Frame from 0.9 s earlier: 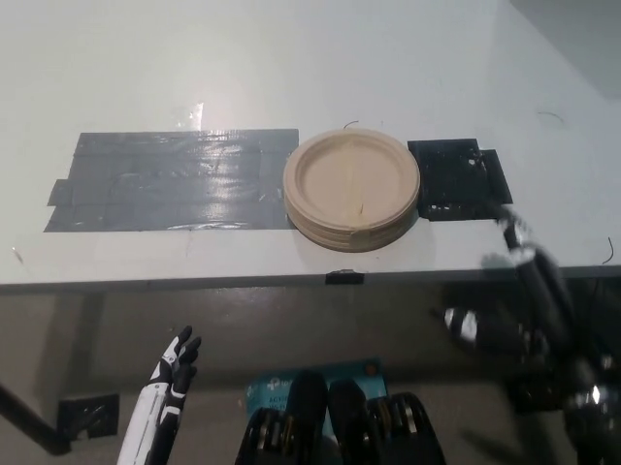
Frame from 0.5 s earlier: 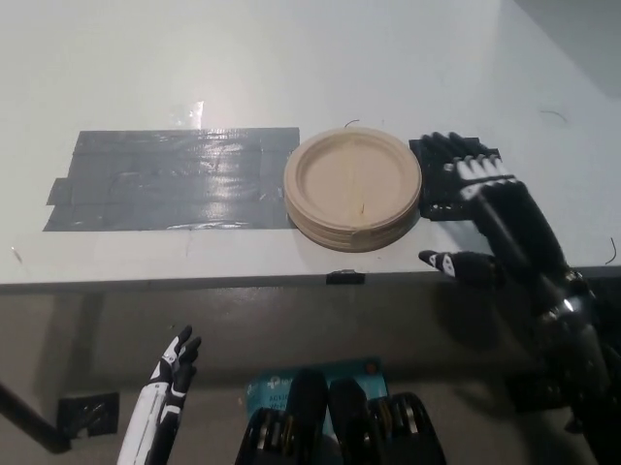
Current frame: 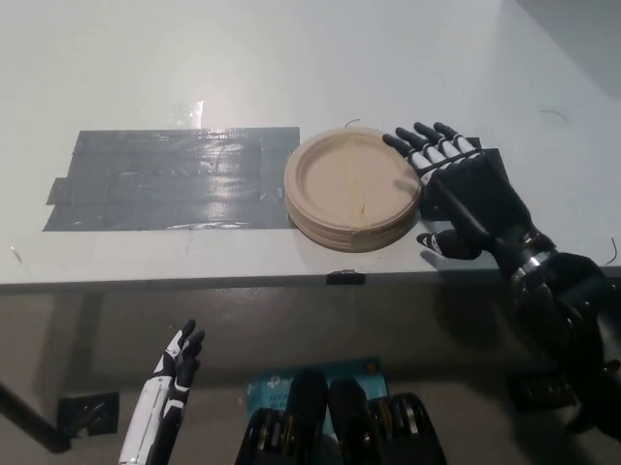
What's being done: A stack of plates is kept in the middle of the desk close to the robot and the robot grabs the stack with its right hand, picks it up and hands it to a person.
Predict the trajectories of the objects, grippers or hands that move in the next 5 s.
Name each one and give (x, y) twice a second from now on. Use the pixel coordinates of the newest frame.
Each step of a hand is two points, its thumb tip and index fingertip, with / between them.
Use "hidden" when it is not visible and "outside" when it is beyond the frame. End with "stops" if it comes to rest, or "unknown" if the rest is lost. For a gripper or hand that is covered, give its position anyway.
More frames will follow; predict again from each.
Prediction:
stack of beige plates: (352, 189) (352, 189) (352, 189) (347, 189) (341, 179) (354, 164) (369, 127) (365, 97) (344, 107) (337, 74) hidden
left robot hand: (192, 321)/(203, 332) (195, 313)/(205, 325) (198, 311)/(207, 323) (200, 312)/(209, 324) (203, 305)/(213, 316) stops
right robot hand: (417, 238)/(383, 138) (413, 244)/(372, 151) (401, 242)/(355, 161) (390, 236)/(341, 159) (379, 228)/(352, 182) (372, 220)/(359, 172) (374, 182)/(377, 135) (370, 161)/(374, 109) (345, 163)/(349, 114) (343, 153)/(330, 80) (353, 194)/(345, 86)
human hand: outside outside outside outside outside outside outside (369, 41)/(349, 46) (357, 65)/(332, 68) (349, 32)/(330, 37) outside

